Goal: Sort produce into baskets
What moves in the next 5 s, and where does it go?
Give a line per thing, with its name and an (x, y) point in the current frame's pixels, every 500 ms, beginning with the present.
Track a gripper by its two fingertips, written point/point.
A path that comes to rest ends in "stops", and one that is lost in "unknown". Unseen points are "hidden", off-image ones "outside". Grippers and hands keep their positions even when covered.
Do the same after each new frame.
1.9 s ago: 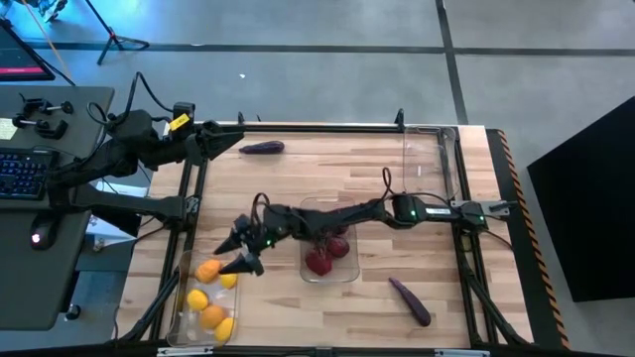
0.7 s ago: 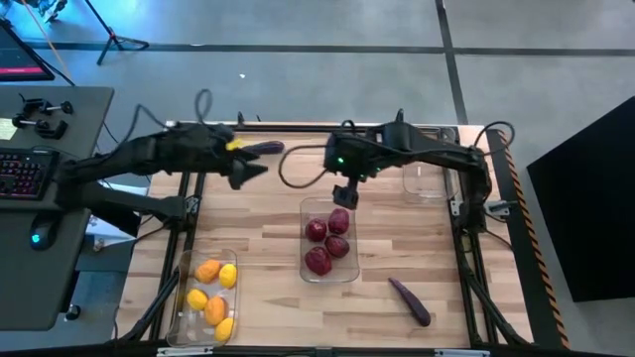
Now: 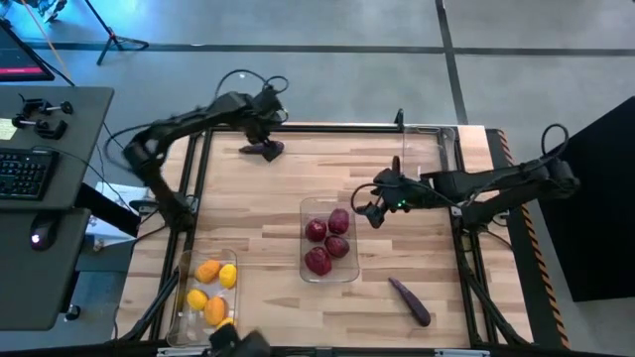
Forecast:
small purple eggplant: (262, 148) (262, 148) (262, 148) (262, 148) (262, 148) (262, 148) (261, 149) (262, 155) (263, 164) (264, 174) (263, 178)
robot's left gripper: (262, 141)/(272, 154) (266, 134)/(277, 148) (274, 133)/(285, 147) (268, 138)/(276, 148) (270, 143)/(278, 153) (280, 141)/(281, 141) (268, 142)/(268, 142) (265, 136)/(265, 136) (263, 141)/(263, 141) (267, 159)/(267, 159) (284, 165)/(284, 165)
robot's right gripper: (357, 208)/(370, 193) (357, 197)/(370, 183) stops

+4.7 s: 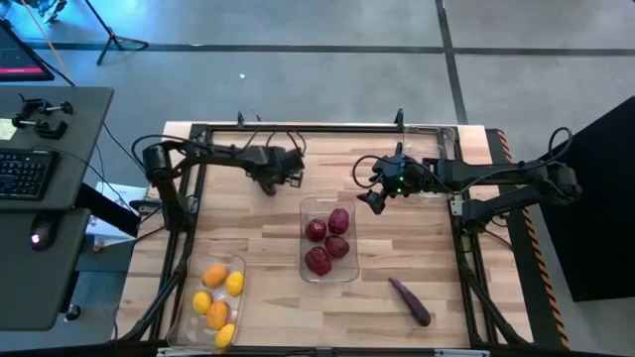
small purple eggplant: (264, 178) (263, 178) (262, 179) (261, 179) (260, 173) (286, 143) (324, 138) (360, 141) (396, 144) (412, 145) (410, 155)
robot's left gripper: (278, 174)/(278, 174) (276, 170)/(276, 170) (256, 179)/(265, 179) (257, 178)/(269, 175) (253, 181)/(265, 179) (282, 136)/(287, 137) (322, 148)/(326, 153) (377, 166)/(380, 171) (410, 158)/(414, 165) (411, 148)/(415, 157) (407, 158)/(411, 165)
robot's right gripper: (357, 196)/(368, 181) (357, 197)/(369, 181) (358, 197)/(368, 180) (358, 197)/(368, 180) (358, 196)/(368, 179) (351, 169)/(361, 154) (368, 151)/(375, 138) (368, 150)/(373, 141) (371, 139)/(374, 127) stops

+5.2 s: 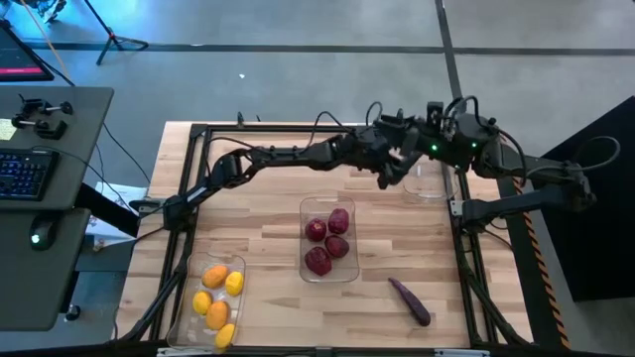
small purple eggplant: (409, 161) (386, 120) (364, 79) (366, 88) (367, 93) (367, 94) (366, 94) (366, 95) (366, 103) (375, 111) (400, 142)
clear plastic basket: (430, 164) (430, 164) (430, 164) (429, 164) (426, 164) (420, 164) stops
robot's left gripper: (405, 164)/(408, 171) (369, 113)/(374, 119) (358, 87)/(362, 94) (357, 105)/(360, 114) (356, 100)/(360, 109) (356, 100)/(360, 110) (354, 103)/(358, 113) (356, 100)/(359, 110) (357, 109)/(361, 118) (368, 118)/(372, 125) (403, 158)/(405, 165)
robot's right gripper: (375, 121)/(380, 117) (384, 129)/(398, 127) (428, 159)/(436, 159) (414, 162)/(414, 162) (404, 163)/(404, 163) (393, 167)/(393, 167) (392, 180)/(392, 180) (431, 188)/(431, 188) (438, 194)/(438, 194) (439, 168)/(439, 168) (448, 152)/(448, 152)

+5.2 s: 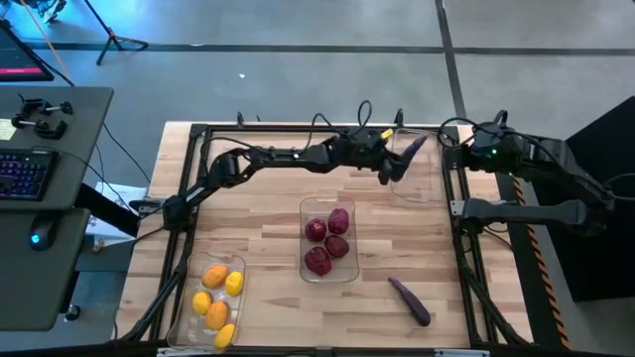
small purple eggplant: (410, 154) (410, 142) (410, 146) (410, 165) (414, 186) stops
long purple eggplant: (411, 302) (411, 302) (411, 302) (411, 302) (411, 302) (411, 302) (411, 302) (411, 302) (411, 302) (411, 302) (414, 283)
robot's left gripper: (406, 160)/(409, 166) (404, 148)/(409, 154) (406, 153)/(410, 160) (404, 155)/(410, 166) (400, 143)/(409, 159) (356, 120)/(365, 137) (302, 140)/(312, 155) (267, 140)/(279, 151) (252, 133)/(261, 148) (246, 133)/(253, 148) (246, 132)/(253, 145)
robot's right gripper: (447, 152)/(447, 152) (447, 150)/(447, 150) (440, 149)/(440, 149) (431, 144)/(431, 144) (431, 143)/(431, 143) (429, 141)/(429, 141) (421, 166)/(421, 166) (403, 216)/(403, 216) (415, 303)/(424, 291) (411, 315)/(425, 300) (419, 304)/(422, 298)

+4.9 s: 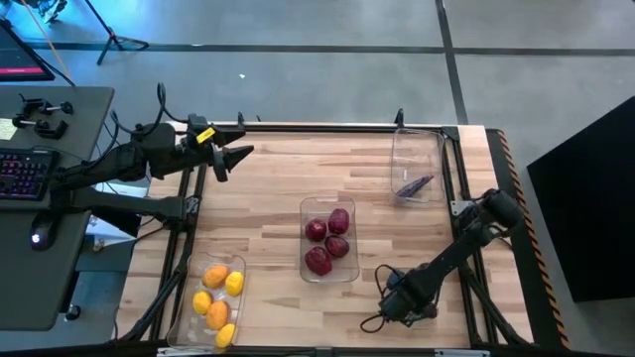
long purple eggplant: (414, 300) (412, 214) (413, 163) stops
robot's left gripper: (246, 133)/(253, 146) (245, 127)/(252, 140) (250, 129)/(257, 141) (268, 167)/(269, 178) (285, 204)/(289, 221) (261, 160)/(265, 178) (251, 179)/(251, 183) (243, 188)/(243, 188) (242, 192)/(242, 192) stops
robot's right gripper: (417, 308)/(422, 300) (413, 220)/(421, 217) (427, 158)/(441, 158) (403, 167)/(416, 164) (384, 195)/(395, 188) (397, 195)/(406, 188) (406, 203)/(407, 202) (395, 209)/(395, 209) (394, 232)/(394, 232) (411, 216)/(411, 216) (407, 218)/(407, 218)

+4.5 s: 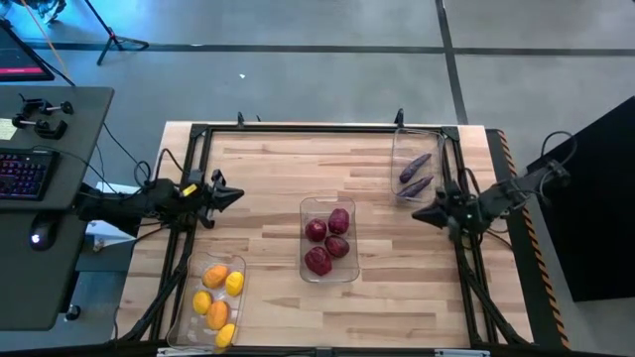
robot's left gripper: (244, 193)/(244, 193) (246, 195)/(246, 195) (246, 195)/(246, 195) (246, 195)/(246, 195) (246, 195)/(246, 195) (250, 205)/(250, 205) stops

